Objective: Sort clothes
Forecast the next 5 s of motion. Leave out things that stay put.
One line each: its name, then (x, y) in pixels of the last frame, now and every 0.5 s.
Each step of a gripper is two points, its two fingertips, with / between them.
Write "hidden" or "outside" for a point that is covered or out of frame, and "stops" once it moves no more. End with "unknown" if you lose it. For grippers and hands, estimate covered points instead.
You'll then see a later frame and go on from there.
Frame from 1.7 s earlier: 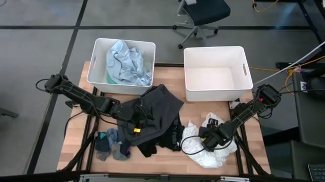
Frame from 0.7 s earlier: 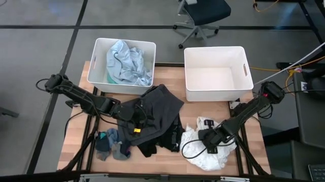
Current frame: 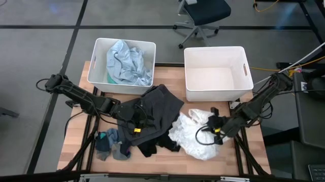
white garment: (199, 134) (196, 114) (206, 90) (226, 63) (233, 49) (224, 55) (212, 68) (208, 76) stops
robot's left gripper: (155, 120)/(154, 126) (154, 120)/(154, 126) (154, 120)/(154, 126) (154, 120)/(154, 126) (155, 119)/(154, 125) (155, 119)/(154, 125) (155, 119)/(154, 125) (155, 119)/(154, 125) (155, 119)/(154, 125) (151, 119)/(151, 124) (138, 113)/(140, 117)
robot's right gripper: (201, 129)/(201, 128) (204, 113)/(204, 111) (219, 87)/(220, 85) (239, 57)/(242, 55) (249, 34)/(253, 32) (221, 36)/(223, 34) (211, 59)/(212, 57) (205, 71)/(207, 69) (204, 70)/(209, 63) (201, 72)/(205, 64) (188, 93)/(188, 84)

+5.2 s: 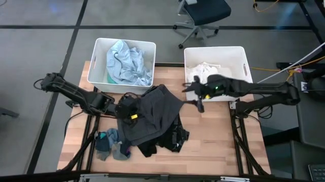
dark gray garment: (150, 115) (149, 115) (149, 115) (149, 115) (148, 115) (148, 115) (151, 115) (151, 112) (143, 85) (129, 61) (111, 49)
robot's left gripper: (140, 110)/(142, 115) (145, 113)/(147, 117) (147, 110)/(149, 115) (155, 113)/(157, 117) (156, 113)/(159, 117) (155, 115)/(155, 115) (158, 110)/(158, 110) (156, 87)/(156, 87) (137, 54)/(137, 54) (105, 12)/(106, 12) outside
robot's right gripper: (183, 102)/(182, 92) (171, 113)/(170, 104) (161, 116)/(161, 107) (157, 117)/(157, 109) (158, 120)/(157, 111) (160, 122)/(160, 112) (171, 118)/(172, 108) stops

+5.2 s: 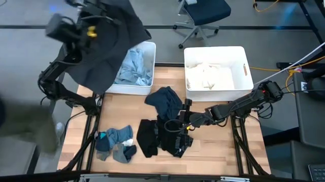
dark gray garment: (104, 44) (116, 59) (120, 64) (123, 66) stops
robot's left gripper: outside (124, 25)/(124, 26) (130, 58)/(131, 58) (131, 74)/(131, 75) (129, 72)/(132, 74) (128, 62)/(132, 66) (135, 66)/(138, 72) (152, 95)/(153, 101) (160, 112)/(160, 119) (164, 117)/(163, 124) (164, 114)/(164, 119)

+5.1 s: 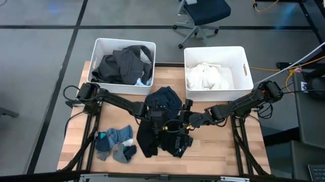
navy blue garment: (165, 103) (166, 103) (171, 112) (175, 113) (175, 113) (176, 113) (176, 113) (177, 114) (174, 112) (172, 100) (153, 68)
black underwear with lettered waistband: (174, 137) (174, 137) (179, 149) (179, 149) (179, 149) (179, 149) (179, 149) (179, 148) stops
robot's left gripper: (163, 111)/(164, 117) (161, 104)/(164, 108) (171, 117)/(171, 123) (173, 114)/(174, 120) (174, 114)/(175, 119) (172, 107)/(175, 115) (176, 111)/(179, 119) (177, 114)/(177, 115) (176, 113)/(176, 114) (173, 102)/(173, 103) (152, 66)/(153, 67)
robot's right gripper: (173, 119)/(174, 110) (173, 119)/(174, 110) (174, 120)/(175, 110) (180, 126)/(181, 116) (182, 122)/(185, 114) (181, 120)/(184, 112) (178, 122)/(181, 114) (177, 123)/(179, 115) (181, 124)/(183, 115) (183, 121)/(187, 112) (183, 121)/(187, 112)

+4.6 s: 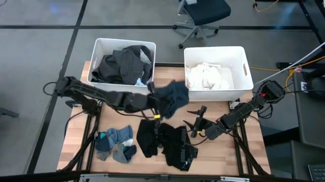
navy blue garment: (171, 98) (149, 61) (128, 62) (125, 64) stops
black underwear: (149, 138) (149, 138) (149, 138) (149, 138) (149, 138) (149, 138) (149, 138) (149, 138) (149, 138) (149, 138) (156, 129)
robot's left gripper: (171, 97)/(171, 98) (147, 59)/(148, 61) (126, 53)/(127, 54) (124, 57)/(126, 58) (122, 55)/(129, 60) (144, 65)/(147, 73) (155, 110)/(155, 118) (154, 128)/(154, 136) (152, 130)/(151, 137) (151, 132)/(151, 134) (156, 129)/(156, 129)

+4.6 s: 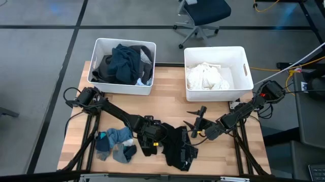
black underwear: (149, 138) (158, 126) (167, 115) (178, 94) (187, 65) (188, 55) (193, 60) (192, 75) stops
robot's left gripper: (151, 133)/(151, 133) (157, 127)/(157, 127) (168, 110)/(168, 110) (181, 85)/(181, 86) (179, 43)/(180, 44) (182, 32)/(182, 33) (188, 40)/(188, 40) (192, 65)/(192, 65) (188, 63)/(190, 68) (173, 89)/(172, 97) (159, 131)/(158, 138)
robot's right gripper: (183, 121)/(187, 113) (183, 121)/(187, 113) (183, 121)/(187, 113) (183, 121)/(187, 113) (183, 121)/(187, 113) (183, 121)/(187, 113) (183, 121)/(186, 112) (182, 122)/(185, 113) (182, 122)/(185, 113) (182, 122)/(185, 113) (181, 134)/(181, 124)

